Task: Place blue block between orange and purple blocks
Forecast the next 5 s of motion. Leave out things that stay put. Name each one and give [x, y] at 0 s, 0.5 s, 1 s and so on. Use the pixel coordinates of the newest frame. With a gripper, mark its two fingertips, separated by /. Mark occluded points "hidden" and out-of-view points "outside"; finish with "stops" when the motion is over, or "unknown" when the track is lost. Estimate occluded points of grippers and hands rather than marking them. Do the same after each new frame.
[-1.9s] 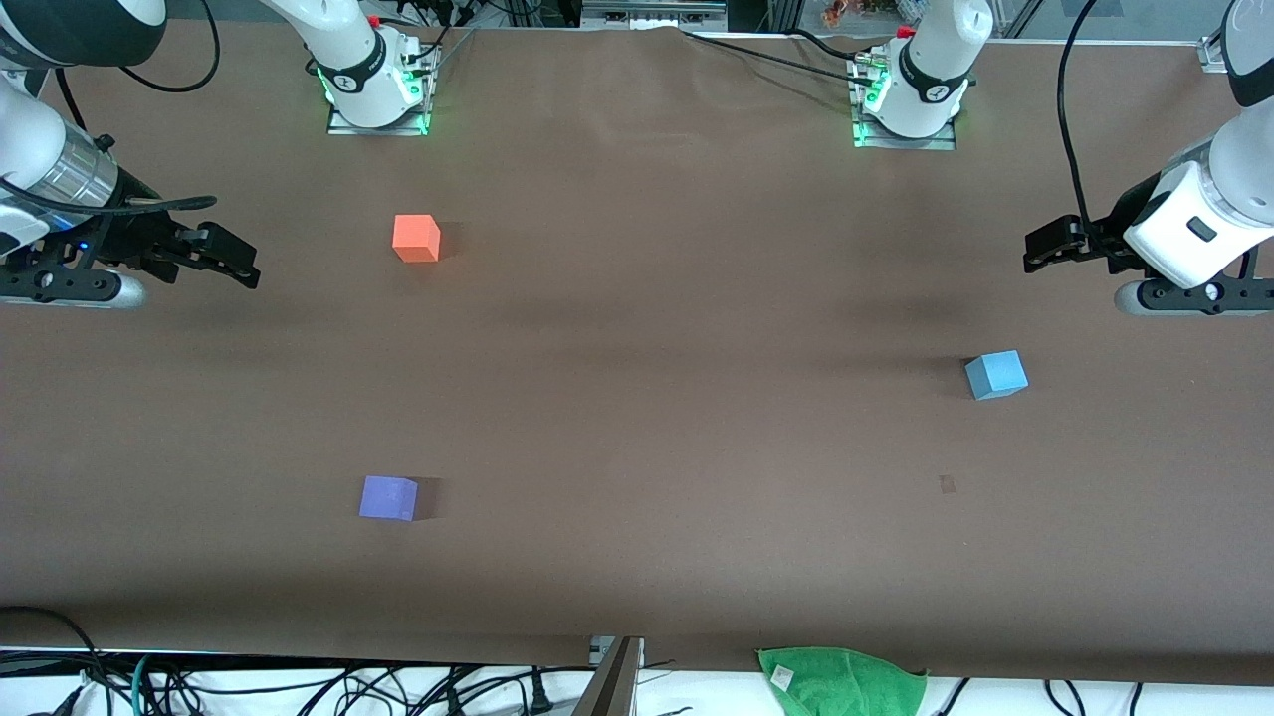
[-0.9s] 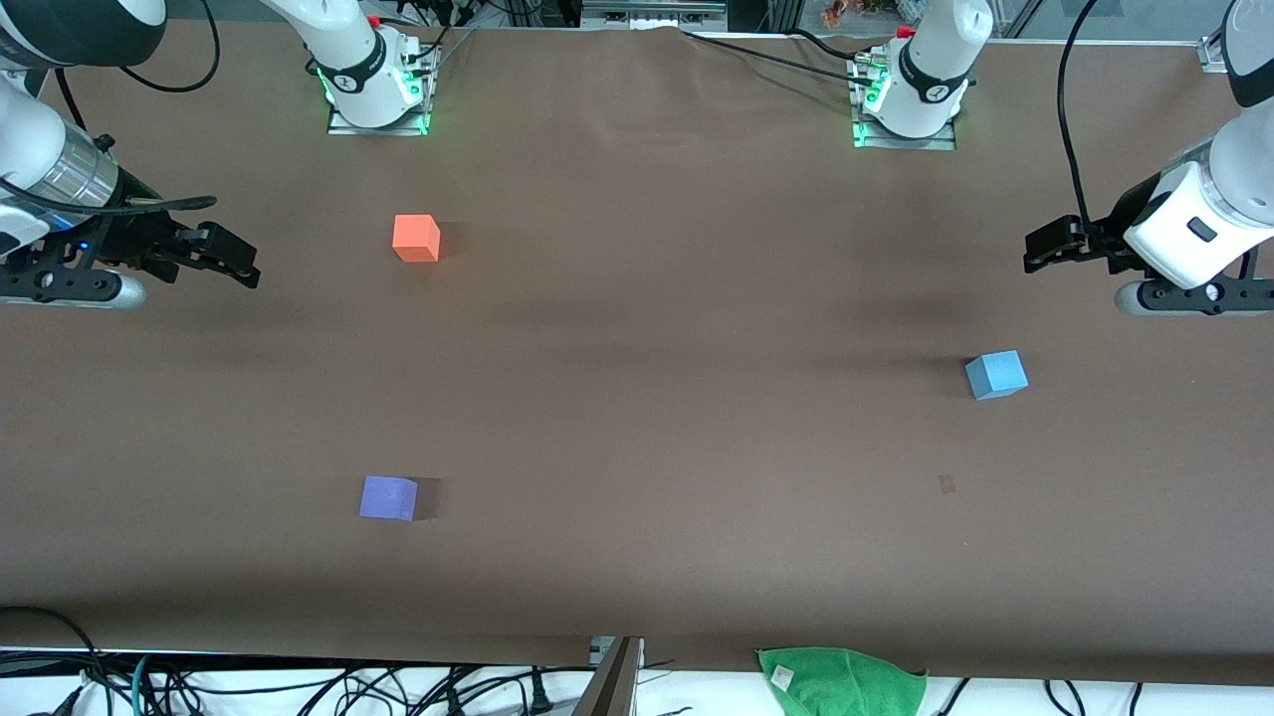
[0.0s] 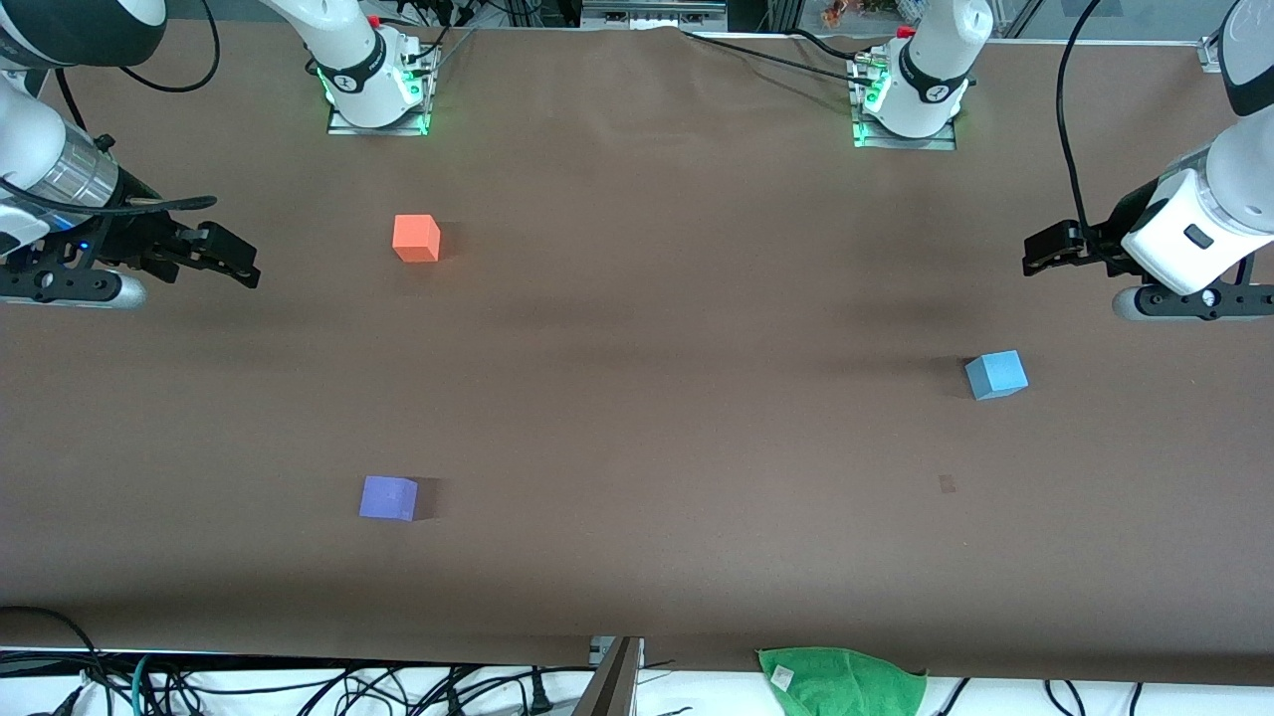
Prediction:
light blue block: [995, 374] [995, 374] [995, 374] [995, 374] [995, 374] [995, 374] [995, 374] [995, 374] [995, 374] [994, 375] [963, 395]
robot's left gripper: [1028, 267]/[1104, 267] [1032, 270]/[1108, 269] [1048, 272]/[1124, 269] [1080, 305]/[1148, 293] [1049, 360]/[1112, 349] [1007, 390]/[1064, 380] [986, 380]/[1038, 370] [973, 369]/[1024, 359] [970, 373]/[1020, 363] [979, 374]/[1009, 368] [966, 395]/[997, 391]

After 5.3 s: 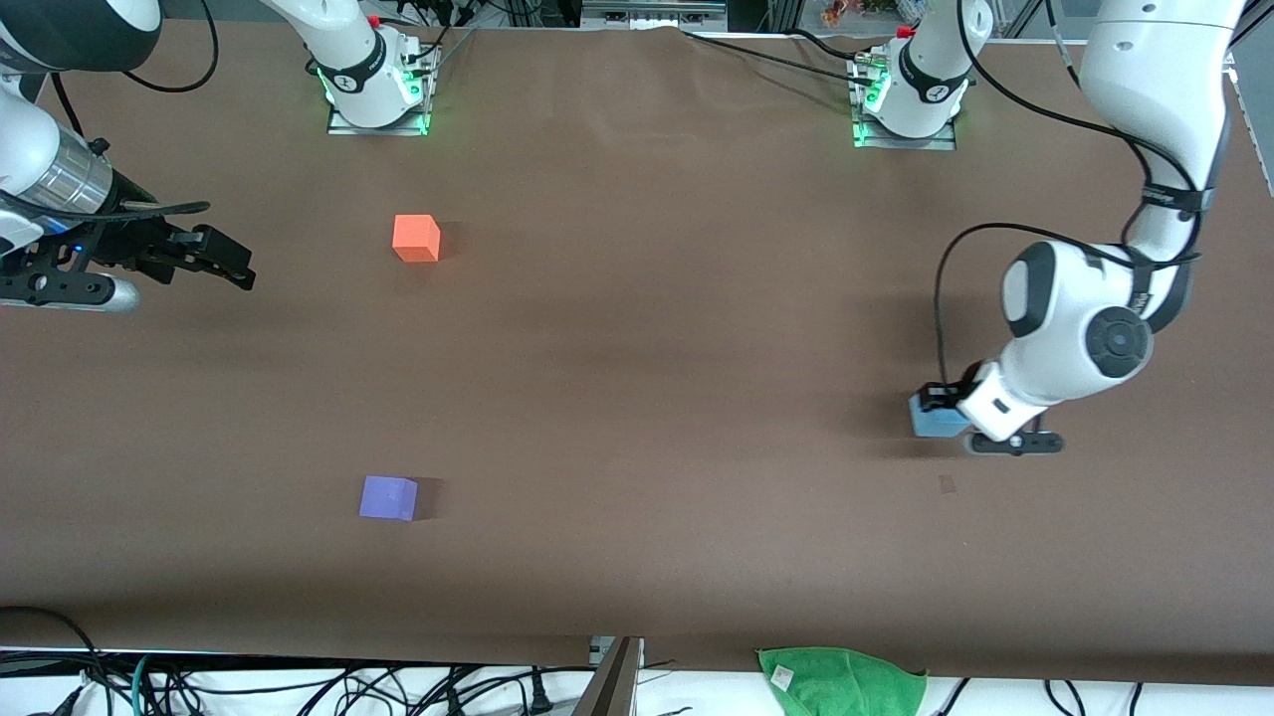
light blue block: [938, 412] [792, 406] [708, 385] [683, 374] [681, 372] [681, 372] [681, 372] [681, 372] [681, 372] [680, 373] [668, 387]
robot's left gripper: [919, 405]/[951, 406] [780, 394]/[813, 393] [688, 372]/[720, 369] [667, 366]/[700, 362] [657, 371]/[710, 361] [764, 425]/[820, 408] [878, 429]/[936, 419] [939, 399]/[1003, 393] [1001, 314]/[1078, 309] [1055, 241]/[1135, 239] [1053, 236]/[1130, 233]
robot's right gripper: [175, 277]/[248, 283] [175, 280]/[248, 285] [177, 283]/[249, 289] [201, 298]/[271, 303] [234, 314]/[301, 319] [299, 315]/[366, 312] [483, 330]/[543, 326] [639, 346]/[692, 347] [650, 360]/[702, 360] [658, 363]/[700, 364] [663, 369]/[692, 369]

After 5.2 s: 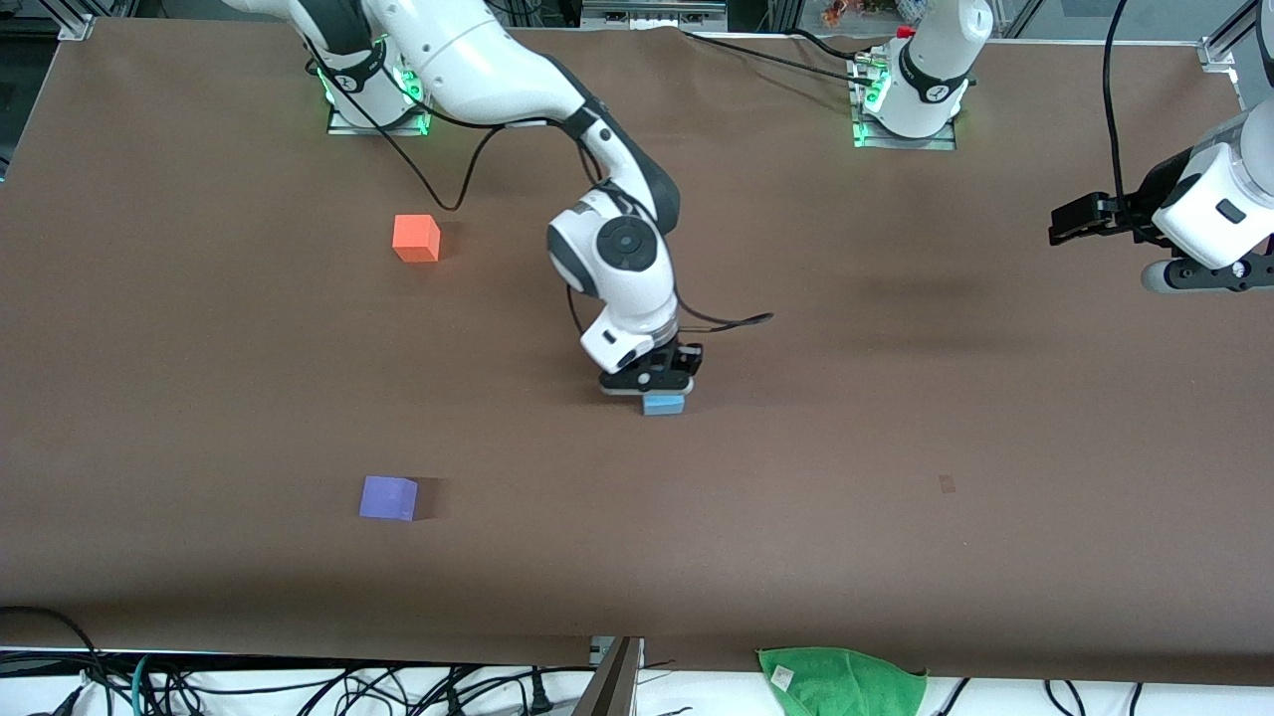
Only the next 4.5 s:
light blue block: [663, 392] [523, 392] [449, 386] [425, 375] [404, 366] stops
robot's right gripper: [645, 380]/[674, 380] [506, 399]/[539, 397] [390, 359]/[420, 357] [380, 349]/[408, 349] [390, 355]/[416, 358] [380, 356]/[422, 360] [361, 331]/[411, 332] [235, 266]/[306, 262] [197, 240]/[272, 237] [179, 249]/[253, 248]

